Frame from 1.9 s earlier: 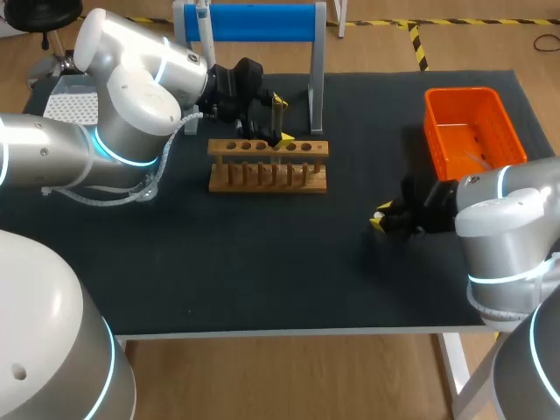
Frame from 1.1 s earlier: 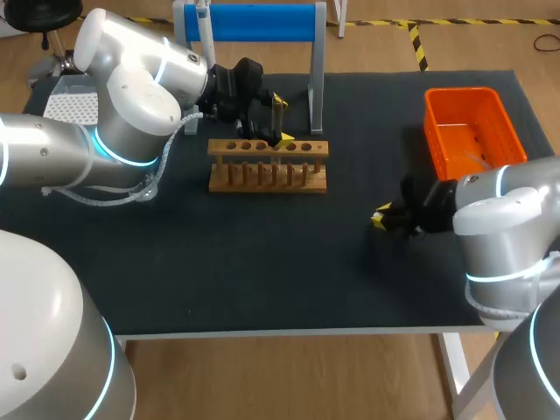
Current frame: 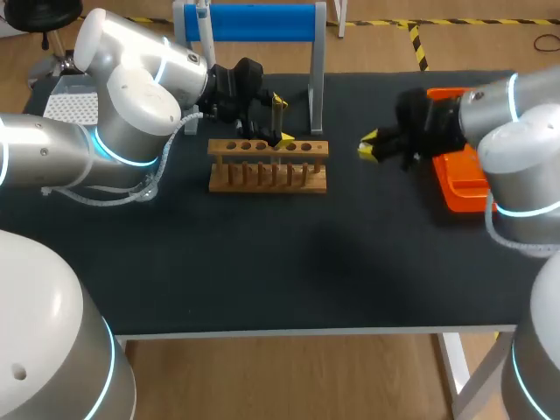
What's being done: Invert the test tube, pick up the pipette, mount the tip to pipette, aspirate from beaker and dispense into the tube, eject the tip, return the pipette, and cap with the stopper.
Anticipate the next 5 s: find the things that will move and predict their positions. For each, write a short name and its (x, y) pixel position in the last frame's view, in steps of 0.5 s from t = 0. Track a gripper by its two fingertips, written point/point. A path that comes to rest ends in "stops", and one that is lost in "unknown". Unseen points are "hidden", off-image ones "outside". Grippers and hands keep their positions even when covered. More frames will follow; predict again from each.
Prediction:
small white stopper: (365, 149) (347, 111) (322, 90) (301, 81) (289, 81) (282, 83) (278, 86) (277, 90) (277, 95) stops
robot's right gripper: (358, 154)/(360, 148) (341, 118)/(342, 111) (315, 96)/(315, 90) (295, 87)/(295, 81) (283, 88)/(283, 82) (278, 90)/(278, 84) (273, 94)/(272, 88) (272, 97)/(272, 91) (273, 103)/(272, 97) (275, 112)/(274, 104) (285, 121)/(284, 92)

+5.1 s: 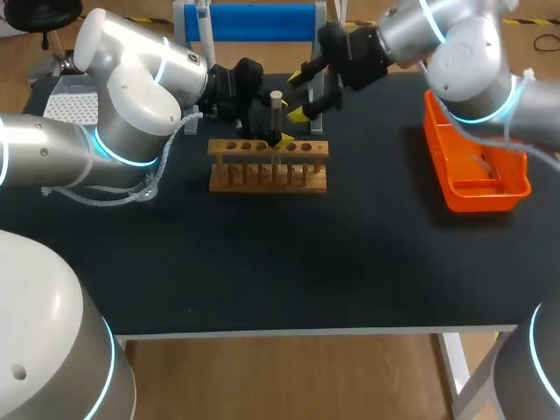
robot's right gripper: (287, 119)/(287, 88) (296, 111)/(295, 78) (296, 93)/(294, 81) (282, 87)/(282, 87) (273, 89)/(273, 89) (270, 92)/(270, 92) (269, 95)/(269, 95) (270, 98)/(270, 98) (271, 91)/(271, 91) (300, 92)/(298, 81) (341, 134)/(343, 107)

